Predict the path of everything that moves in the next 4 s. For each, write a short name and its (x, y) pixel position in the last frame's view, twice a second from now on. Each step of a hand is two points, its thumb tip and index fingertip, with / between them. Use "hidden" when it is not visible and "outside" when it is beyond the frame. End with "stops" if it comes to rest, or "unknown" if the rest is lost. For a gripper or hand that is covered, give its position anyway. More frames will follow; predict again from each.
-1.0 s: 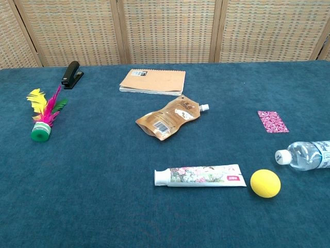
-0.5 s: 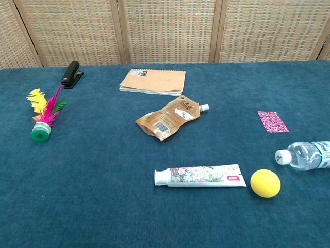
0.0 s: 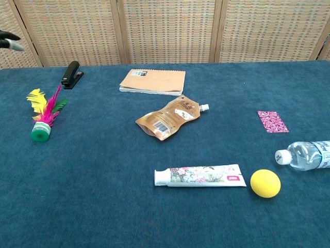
colorful feather shuttlecock: (44, 114) (44, 114) (44, 114) (42, 114) (41, 114) (47, 97) (44, 76) (36, 94) (44, 89)
five-fingered robot hand: (0, 75)/(23, 50) (37, 100)/(71, 85) (43, 102)/(62, 96) (42, 98)/(49, 95) (43, 97)/(46, 96) (43, 77)/(46, 75) (31, 63)/(34, 61) (29, 79)/(31, 75) (25, 89)/(62, 56)

